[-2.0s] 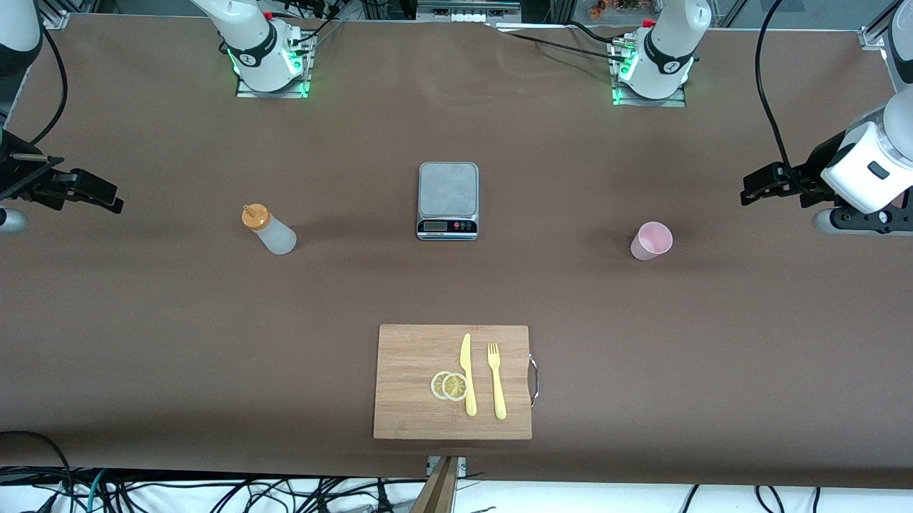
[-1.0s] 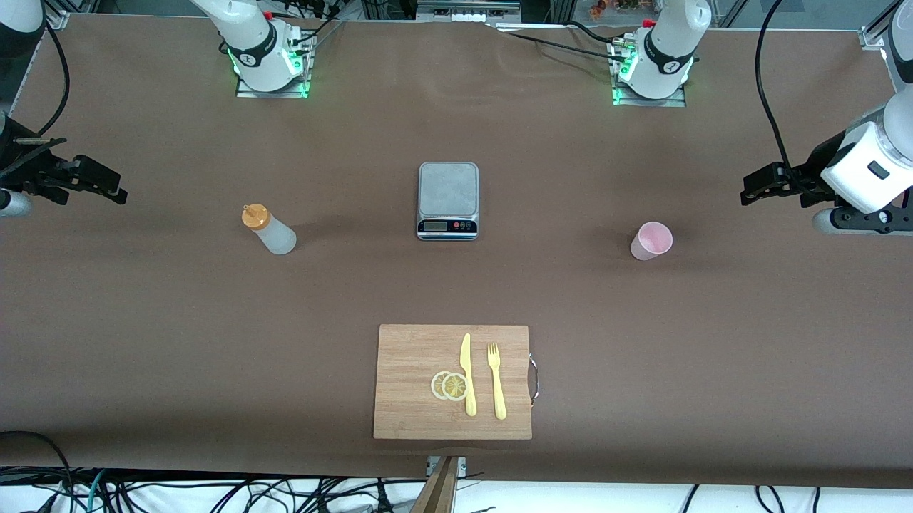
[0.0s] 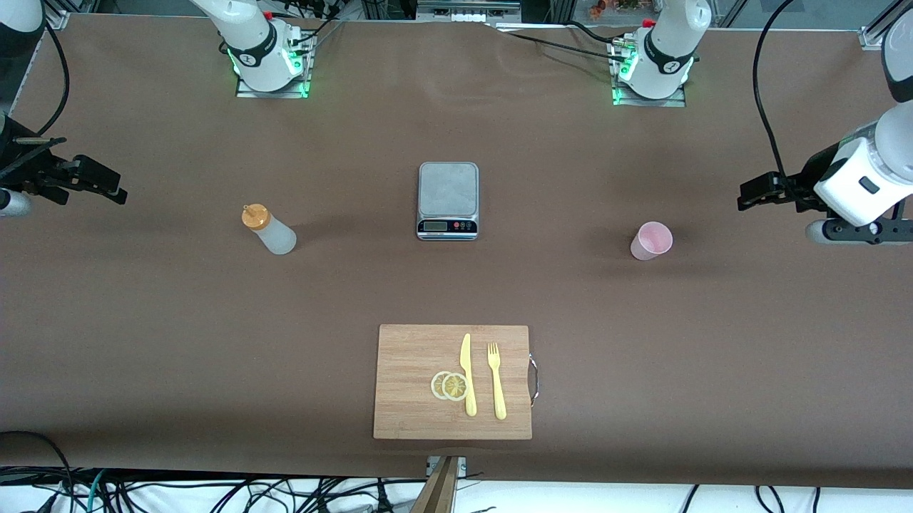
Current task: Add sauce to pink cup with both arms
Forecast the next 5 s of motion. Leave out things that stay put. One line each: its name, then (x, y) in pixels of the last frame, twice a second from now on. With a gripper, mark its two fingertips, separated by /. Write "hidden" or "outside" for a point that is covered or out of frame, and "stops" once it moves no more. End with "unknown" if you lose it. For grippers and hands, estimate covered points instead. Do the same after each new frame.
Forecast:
pink cup: (652, 241) (652, 241) (652, 241) (652, 241) (652, 241) (652, 241) (650, 239) (641, 240) (565, 223) (490, 197) (456, 189)
robot's left gripper: (741, 204)/(794, 206) (709, 226)/(755, 227) (683, 232)/(724, 234) (669, 238)/(707, 241) (663, 237)/(699, 240) (661, 237)/(686, 240) (664, 239)/(668, 239) (658, 240)/(659, 240) (575, 220)/(576, 220) (495, 185)/(496, 185) (470, 184)/(472, 184)

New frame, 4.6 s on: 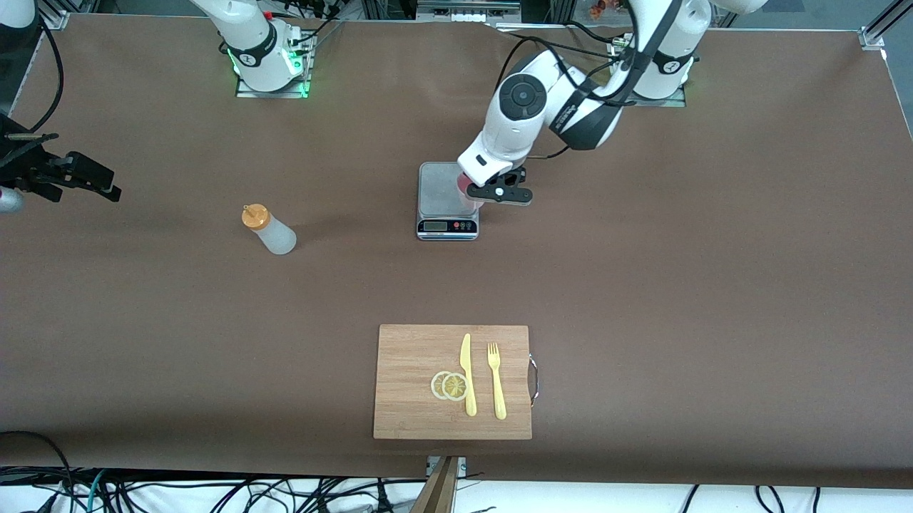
pink cup: (469, 190) (455, 188) stops
robot's left gripper: (486, 186)/(487, 186) (466, 182)/(468, 182) (456, 184)/(474, 185) (464, 199)/(506, 196) (587, 233)/(634, 229) (731, 224)/(780, 222) (755, 205)/(808, 206) stops
robot's right gripper: (61, 197)/(115, 197) (61, 196)/(115, 196) (60, 196)/(114, 196) (65, 190)/(119, 190) (86, 184)/(136, 166) (134, 201)/(162, 165) (174, 223)/(181, 181) (217, 226)/(213, 185) (241, 239)/(235, 202) (261, 247)/(257, 211) (281, 241)/(275, 209)

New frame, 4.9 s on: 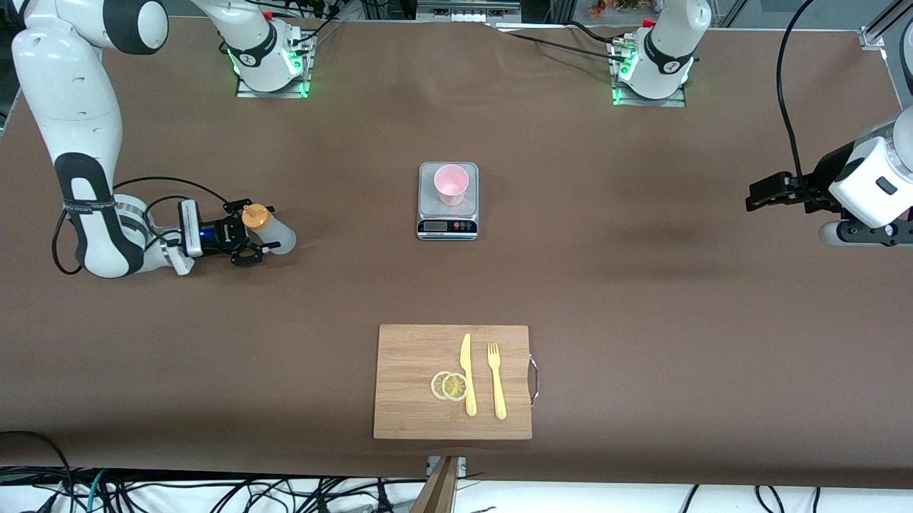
sauce bottle with orange cap: (270, 229) (272, 228) (287, 226) (317, 216) (351, 201) (365, 197) (380, 193) (385, 192) stops
robot's right gripper: (279, 242)/(273, 209) (283, 235)/(279, 215) (303, 234)/(297, 213) (332, 231)/(326, 208) (356, 217)/(350, 193) (371, 215)/(366, 192) (382, 209)/(379, 186) (385, 205)/(383, 184) (388, 202)/(388, 187) stops

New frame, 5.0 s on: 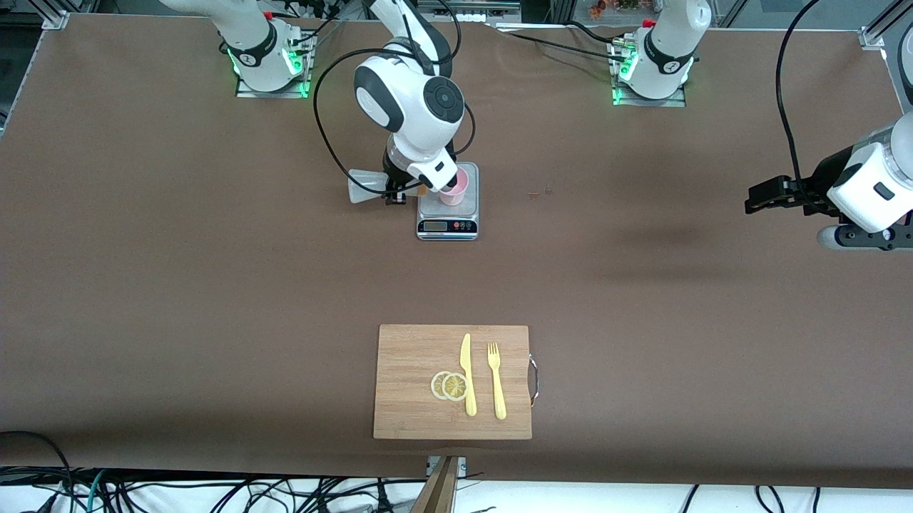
sauce bottle with orange cap: (385, 187) (386, 183) (387, 182) (382, 180) (378, 177) (370, 176) (343, 186) (304, 187) (275, 194) (260, 206) (256, 213)
robot's right gripper: (385, 198)/(384, 183) (386, 195)/(385, 180) (386, 195)/(385, 181) (389, 188)/(389, 175) (389, 187)/(390, 173) (375, 191)/(377, 177) (340, 203)/(342, 188) (311, 201)/(311, 185) (289, 200)/(286, 185) (271, 207)/(267, 194) (270, 222)/(267, 209)

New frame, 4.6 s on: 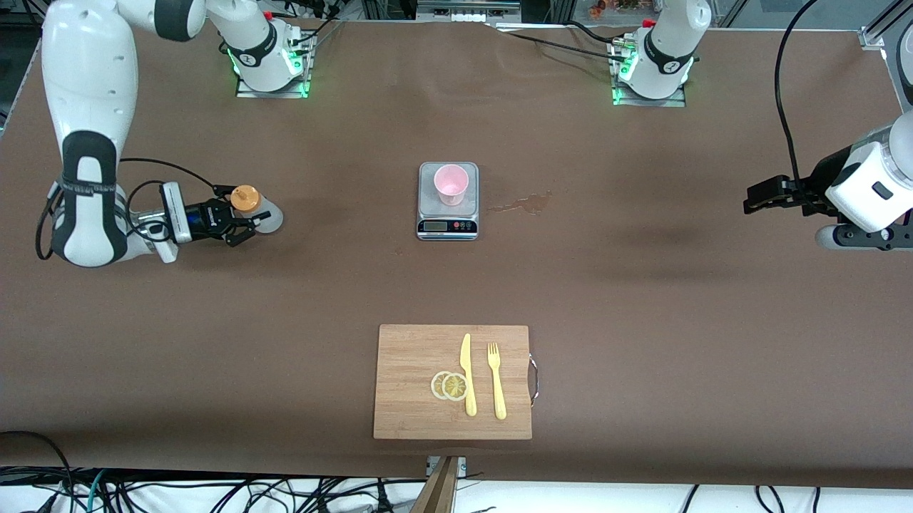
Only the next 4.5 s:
robot's right gripper: (271, 212)/(268, 199) (268, 227)/(263, 208) (253, 231)/(241, 195) (197, 243)/(188, 204) (168, 251)/(158, 210) (152, 239)/(159, 205) (103, 194)/(141, 173) (125, 185)/(172, 177) (72, 169)/(128, 165) (73, 172)/(125, 173)

